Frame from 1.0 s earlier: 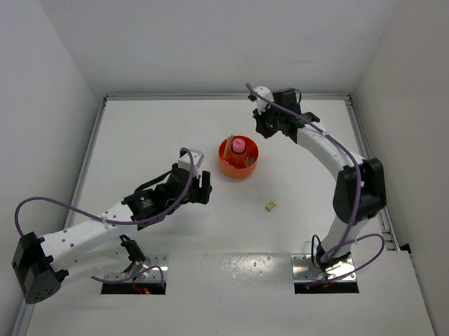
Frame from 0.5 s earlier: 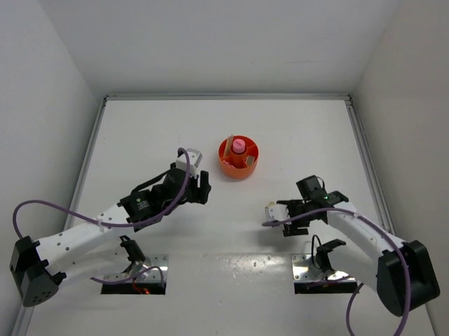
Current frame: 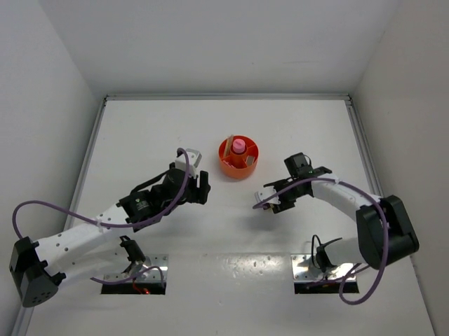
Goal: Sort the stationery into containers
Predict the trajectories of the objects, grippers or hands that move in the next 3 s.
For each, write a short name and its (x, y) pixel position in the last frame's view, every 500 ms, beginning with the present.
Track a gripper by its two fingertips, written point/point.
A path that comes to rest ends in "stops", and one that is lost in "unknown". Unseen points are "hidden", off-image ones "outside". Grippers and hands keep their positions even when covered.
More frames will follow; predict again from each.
robot's right gripper: (274, 207)/(269, 195) (274, 209)/(267, 198) (272, 209)/(268, 203) (268, 178)/(268, 176) (260, 140)/(262, 138) (246, 139)/(247, 137) (242, 143)/(249, 137)

